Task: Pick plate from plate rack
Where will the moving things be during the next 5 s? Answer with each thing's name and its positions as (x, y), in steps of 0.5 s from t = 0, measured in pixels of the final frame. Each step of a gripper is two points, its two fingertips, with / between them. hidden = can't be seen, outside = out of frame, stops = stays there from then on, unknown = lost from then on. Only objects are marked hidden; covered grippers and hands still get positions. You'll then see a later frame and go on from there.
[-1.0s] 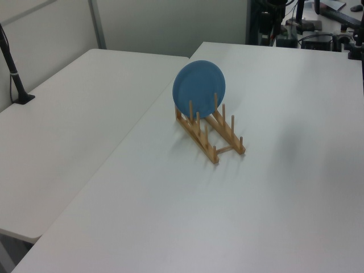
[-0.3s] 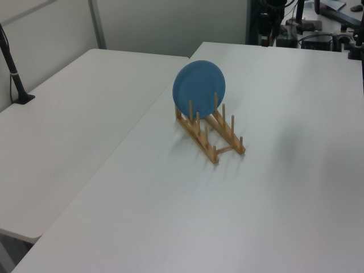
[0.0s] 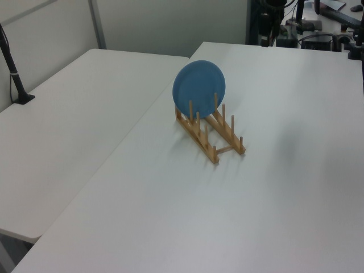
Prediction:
gripper: (275, 36)/(265, 47) (275, 36)/(265, 47) (261, 27)/(251, 37) (229, 32)/(221, 45) (213, 42)/(209, 56) (211, 52)/(208, 65) (208, 56)/(206, 66) (207, 55)/(206, 61) (206, 57)/(206, 62) (205, 62)/(205, 66) (203, 65)/(203, 67)

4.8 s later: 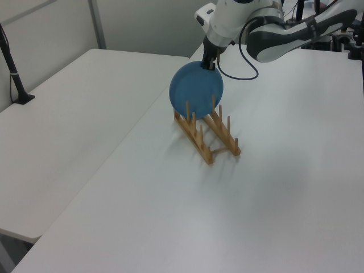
blue plate: (196, 90) (194, 89) (193, 80) (192, 67) (195, 46) (212, 38) (241, 58) (254, 85) (257, 103) (257, 108) (257, 109)
gripper: (204, 65)/(204, 66) (203, 64)/(202, 66) (201, 56)/(201, 58) (201, 44)/(201, 46) (209, 22)/(209, 23) (232, 24)/(231, 24) (260, 44)/(260, 44) (269, 73)/(269, 73) (268, 94)/(267, 94) (271, 96)/(268, 98) (273, 73)/(266, 78)

